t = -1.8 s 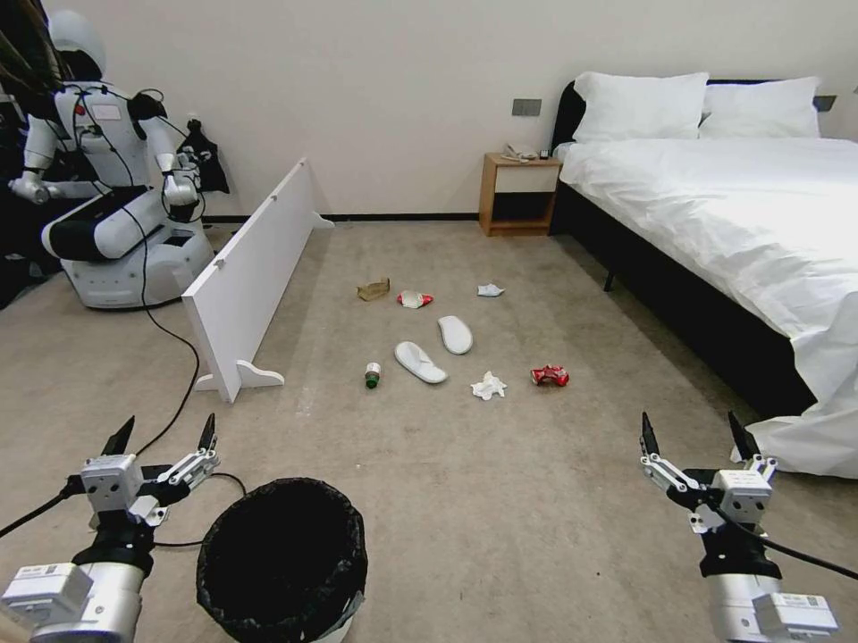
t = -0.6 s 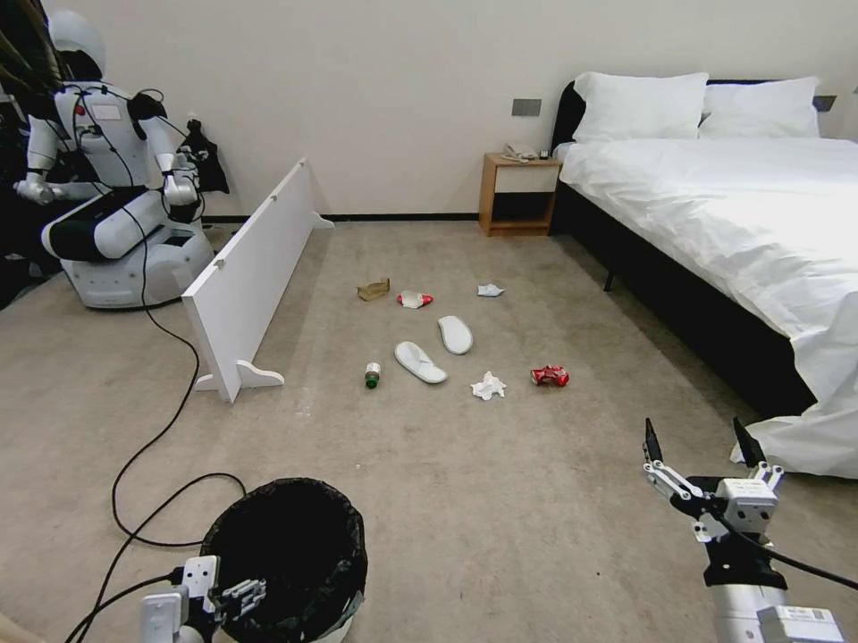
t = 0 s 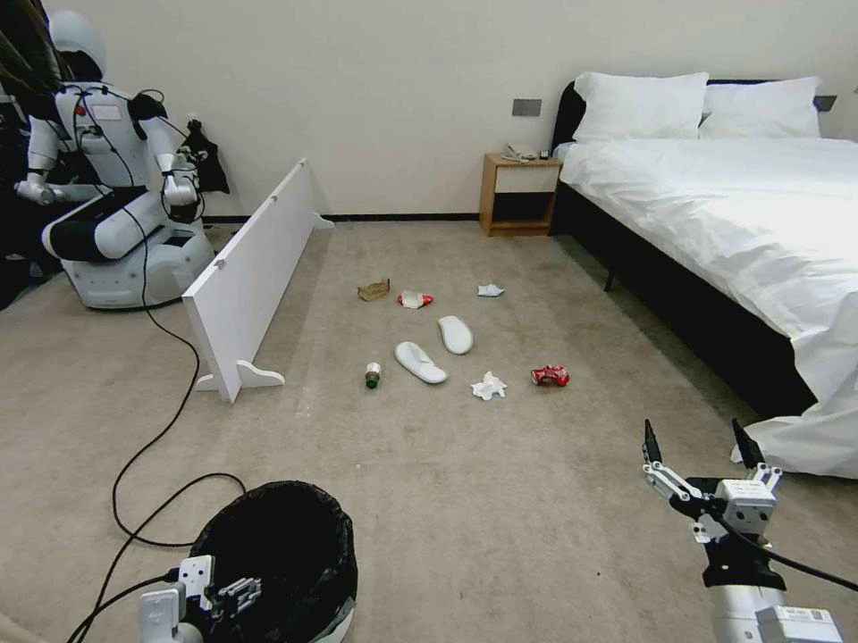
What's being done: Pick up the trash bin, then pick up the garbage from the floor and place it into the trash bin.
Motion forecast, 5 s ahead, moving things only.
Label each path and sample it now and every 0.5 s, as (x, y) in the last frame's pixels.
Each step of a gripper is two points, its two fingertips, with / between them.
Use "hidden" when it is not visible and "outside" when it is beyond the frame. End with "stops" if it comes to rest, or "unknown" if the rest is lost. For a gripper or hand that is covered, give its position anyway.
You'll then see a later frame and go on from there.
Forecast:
trash bin with black liner: (273, 568) (276, 577) (288, 574) (290, 558) (282, 531) (282, 530) (281, 539) stops
crumpled white tissue: (489, 387) (489, 387) (489, 387) (489, 387) (489, 387) (489, 387) (490, 393) (491, 403) (494, 416) (497, 432) (502, 455)
crushed red can: (550, 376) (550, 376) (550, 376) (550, 376) (550, 376) (550, 376) (552, 382) (556, 391) (561, 404) (567, 419) (576, 440)
robot's left gripper: (195, 585)/(258, 575) (196, 591)/(240, 582) (216, 589)/(226, 587) (221, 560)/(224, 559) (206, 496)/(209, 496) (205, 510)/(207, 510) (204, 522)/(206, 521) stops
robot's right gripper: (735, 429)/(648, 427) (739, 428)/(651, 427) (743, 427)/(654, 426) (747, 428)/(657, 427) (757, 440)/(667, 437) (767, 462)/(679, 462) (760, 468)/(674, 467) stops

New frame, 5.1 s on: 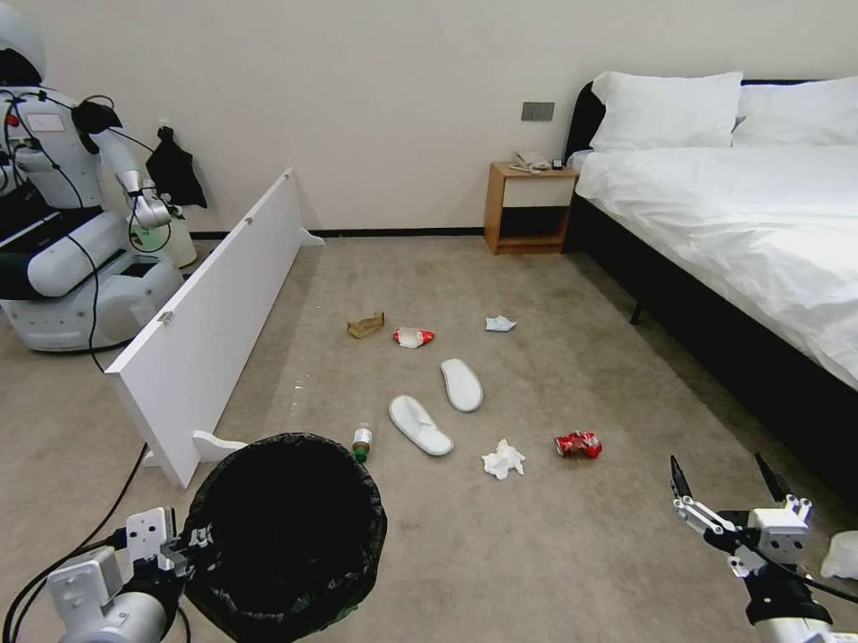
trash bin with black liner: (284, 537) (264, 533) (239, 530) (235, 528) (231, 526) (233, 526) (232, 525) (226, 527) (220, 529) stops
crumpled white tissue: (503, 459) (511, 490) (517, 525) (520, 539) (520, 539) (521, 548) (527, 573) (528, 578) (529, 584) stops
crushed red can: (578, 445) (591, 473) (606, 506) (610, 518) (610, 519) (613, 528) (622, 550) (624, 555) (626, 560) stops
robot's left gripper: (207, 520)/(209, 519) (187, 519)/(189, 518) (157, 519)/(159, 519) (152, 518)/(154, 518) (148, 517)/(151, 516) (150, 517)/(153, 516) (150, 515)/(152, 514) (141, 515)/(143, 514) (131, 523)/(133, 522) stops
robot's right gripper: (760, 463)/(674, 464) (758, 462)/(673, 463) (759, 461)/(674, 462) (764, 459)/(678, 460) (761, 459)/(675, 461) (760, 460)/(674, 461) (760, 458)/(674, 460) (758, 456)/(672, 458) (682, 471)/(615, 479) (651, 489)/(592, 493) (622, 500)/(567, 505)

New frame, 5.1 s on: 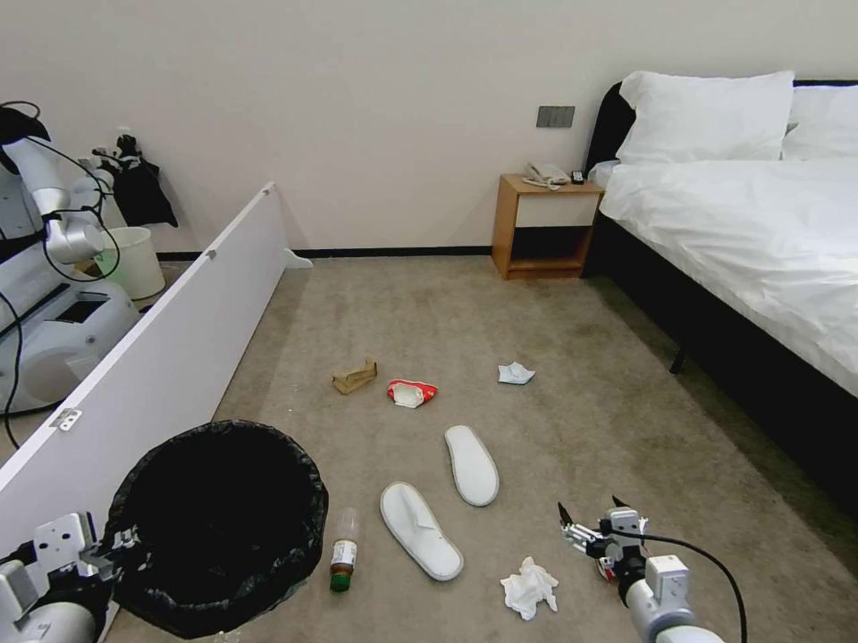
trash bin with black liner: (217, 529) (216, 529) (216, 529) (218, 529) (220, 529) (221, 530) (222, 530) (223, 528) (223, 529) (231, 532) (238, 536)
crumpled white tissue: (530, 588) (530, 588) (530, 588) (530, 588) (530, 588) (530, 588) (530, 588) (530, 588) (534, 583) (542, 531) (433, 397)
robot's left gripper: (130, 523)/(132, 522) (128, 524)/(131, 523) (126, 524)/(129, 523) (131, 520)/(134, 519) (131, 523)/(133, 522) (133, 524)/(136, 522) (134, 522)/(136, 521) (135, 521)/(137, 520) (136, 522)/(138, 521) (142, 521)/(144, 520) (155, 525)/(157, 525)
robot's right gripper: (618, 502)/(563, 506) (590, 514)/(538, 521) (576, 528)/(526, 537) (565, 562)/(517, 574) (552, 579)/(505, 591) (557, 579)/(511, 590) (551, 576)/(506, 586) (545, 581)/(509, 587) (538, 586)/(524, 588) (546, 564)/(546, 564) (467, 404)/(467, 405)

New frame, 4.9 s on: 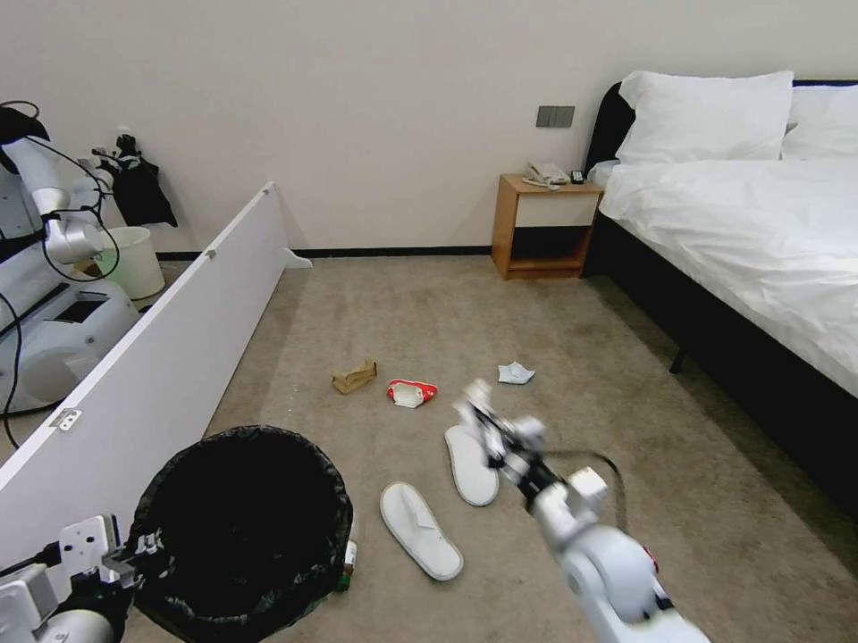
crumpled white tissue: (475, 407) (266, 358) (197, 429) (211, 485) (213, 505) (239, 536) (266, 561) (267, 559) (269, 557) (273, 552) (273, 550)
robot's right gripper: (520, 459)/(519, 459) (260, 338)/(260, 338) (180, 426)/(179, 426) (208, 491)/(208, 491) (225, 489)/(198, 514) (240, 476)/(181, 531) (238, 476)/(177, 534) (265, 391)/(203, 429) (539, 346)/(490, 351) (692, 439)/(633, 426) (703, 498)/(644, 479)

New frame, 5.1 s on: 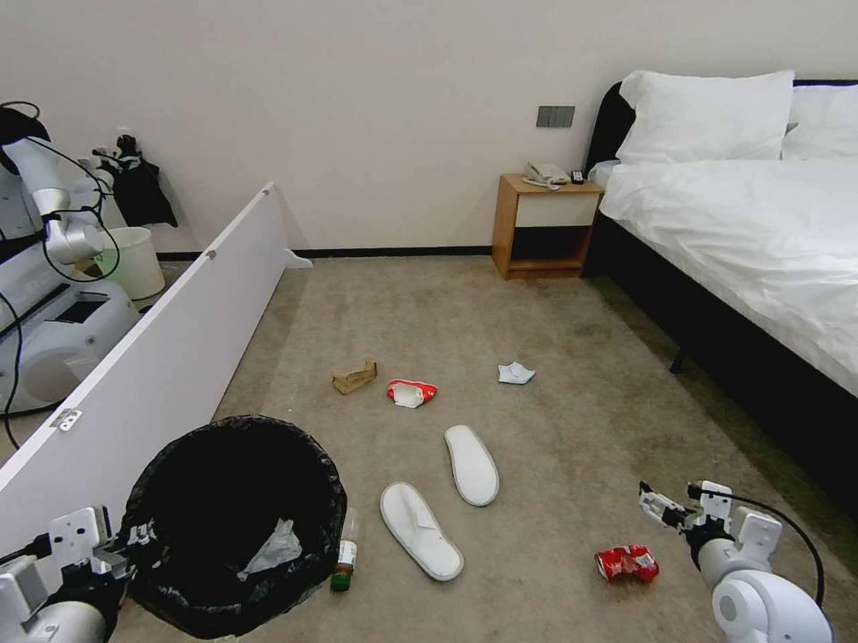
crushed red can: (627, 564) (627, 564) (627, 564) (627, 564) (627, 564) (627, 564) (627, 564) (626, 564) (618, 561) (639, 522) (620, 416)
robot's right gripper: (701, 505)/(643, 486) (679, 535)/(624, 514) (658, 563)/(610, 531) (657, 582)/(613, 543) (650, 580)/(609, 541) (641, 586)/(602, 546) (634, 587)/(597, 547) (626, 584)/(596, 551) (618, 568)/(606, 556) (626, 552)/(621, 548) (649, 444)/(642, 442)

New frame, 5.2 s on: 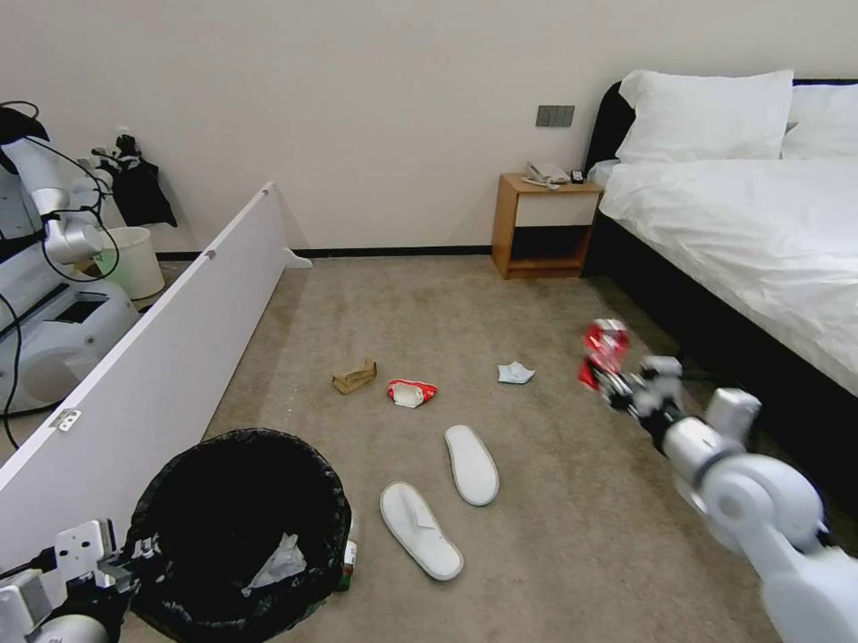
trash bin with black liner: (239, 539) (239, 539) (239, 537) (240, 537) (240, 535) (244, 539) (240, 540) (232, 539) (217, 537) (193, 538) (178, 541)
crumpled white tissue: (277, 564) (277, 565) (276, 564) (277, 562) (279, 560) (283, 566) (280, 568) (273, 569) (262, 568) (243, 567) (231, 571)
crushed red can: (602, 355) (441, 249) (296, 300) (249, 391) (228, 441) (232, 455) (236, 487) (241, 531) (235, 557) (212, 559) (197, 564)
robot's left gripper: (153, 529)/(155, 528) (153, 530)/(155, 529) (152, 528)/(154, 527) (153, 525)/(155, 524) (156, 521)/(158, 521) (160, 527)/(162, 526) (161, 533)/(163, 532) (161, 531)/(163, 530) (133, 534)/(136, 533) (102, 537)/(104, 536) (78, 542)/(81, 541)
robot's right gripper: (609, 379)/(603, 378) (443, 265)/(438, 267) (300, 317)/(294, 322) (256, 411)/(250, 418) (240, 455)/(234, 463) (247, 453)/(226, 481) (267, 437)/(222, 498) (272, 425)/(224, 490) (382, 349)/(336, 373) (503, 360)/(454, 369) (631, 408)/(570, 411)

